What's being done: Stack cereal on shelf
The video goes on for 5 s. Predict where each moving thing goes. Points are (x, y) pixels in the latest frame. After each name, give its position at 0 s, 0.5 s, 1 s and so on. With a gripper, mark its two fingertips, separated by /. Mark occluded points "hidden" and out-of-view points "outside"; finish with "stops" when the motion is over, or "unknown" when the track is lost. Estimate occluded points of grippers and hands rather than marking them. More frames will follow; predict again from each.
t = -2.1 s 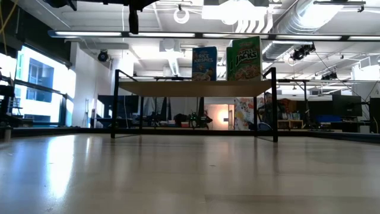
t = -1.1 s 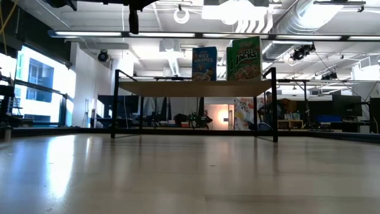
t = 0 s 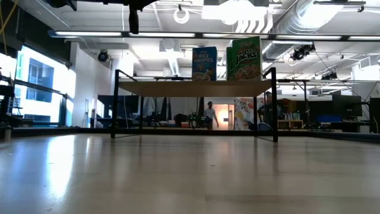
robot's left gripper: outside outside outside outside outside outside outside outside outside outside (171, 5)/outside

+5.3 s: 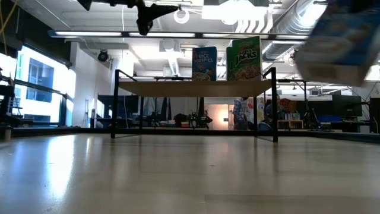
blue Rice Krispies cereal box: (343, 34) (267, 18) (229, 11) (226, 12) (224, 12) (221, 12) (218, 10) (215, 11) (199, 3) (190, 7) (198, 39)
robot's left gripper: (177, 8)/outside (195, 4)/outside (205, 28)/outside (207, 40)/outside (203, 53)/(196, 20) (210, 36)/outside (215, 33)/(210, 7) (213, 31)/(210, 13) (203, 19)/(200, 3) (189, 9)/outside (198, 47)/(202, 41)
robot's right gripper: (350, 18)/(354, 31) (275, 6)/(278, 20) (245, 2)/(247, 18) (238, 10)/(241, 25) (234, 5)/(237, 20) (231, 3)/(233, 17) outside/(231, 15) outside/(238, 18) outside/(262, 13) outside/(261, 17) outside/(254, 19)

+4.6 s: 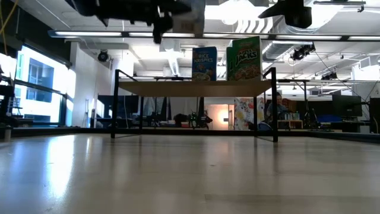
blue Rice Krispies cereal box: (189, 8) (201, 47) (206, 55) (204, 57) stops
robot's left gripper: (190, 19)/(191, 10) (198, 52)/(203, 47) (203, 62)/(208, 58) (201, 65)/(206, 62) (199, 66)/(207, 61) (191, 57)/(199, 50) (175, 42)/(181, 33) (181, 49)/(181, 48) (190, 61)/(190, 61) (187, 67)/(187, 67) (182, 67)/(182, 67)
robot's right gripper: outside/(260, 18) outside/(252, 18) outside/(252, 19) outside/(252, 19) outside/(252, 19) outside/(251, 19) outside/(251, 20) outside/(251, 21) stops

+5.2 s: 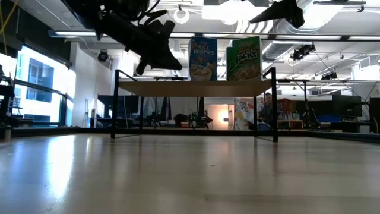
robot's left gripper: (181, 68)/(181, 68) (189, 74)/(189, 74) (191, 71)/(191, 71) (182, 65)/(182, 65) (162, 27)/(162, 27) (150, 11)/(150, 11) (150, 13)/(150, 13) (153, 17)/(152, 6) outside outside outside

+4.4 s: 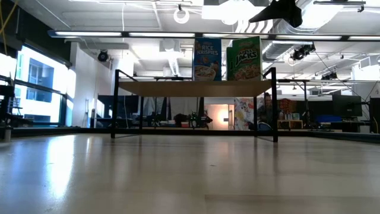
yellow Corn Pops cereal box: hidden hidden hidden hidden hidden (29, 24) (138, 28) (152, 57) (151, 64) stops
robot's left gripper: outside outside outside outside outside (59, 1)/outside (143, 25)/(140, 25) (158, 52)/(156, 52) (154, 61)/(152, 60) (154, 64)/(152, 63) (155, 65)/(153, 63)
robot's right gripper: outside/(251, 21) (247, 6)/(254, 26) (247, 7)/(255, 26) (247, 7)/(255, 27) (248, 8)/(255, 27) (248, 12)/(257, 30) (247, 13)/(257, 31) (248, 10)/(257, 30) (252, 17)/(262, 35) stops

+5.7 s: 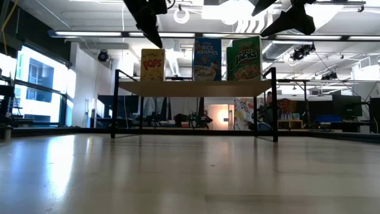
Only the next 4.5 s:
robot's left gripper: (161, 48)/(160, 45) (156, 30)/(160, 24) outside (144, 6)/outside outside outside outside outside outside outside
robot's right gripper: (253, 17)/(262, 36) (253, 17)/(262, 36) (254, 16)/(262, 35) (257, 16)/(261, 34) (257, 14)/(262, 33) outside/(258, 19) outside/(257, 11) outside outside outside

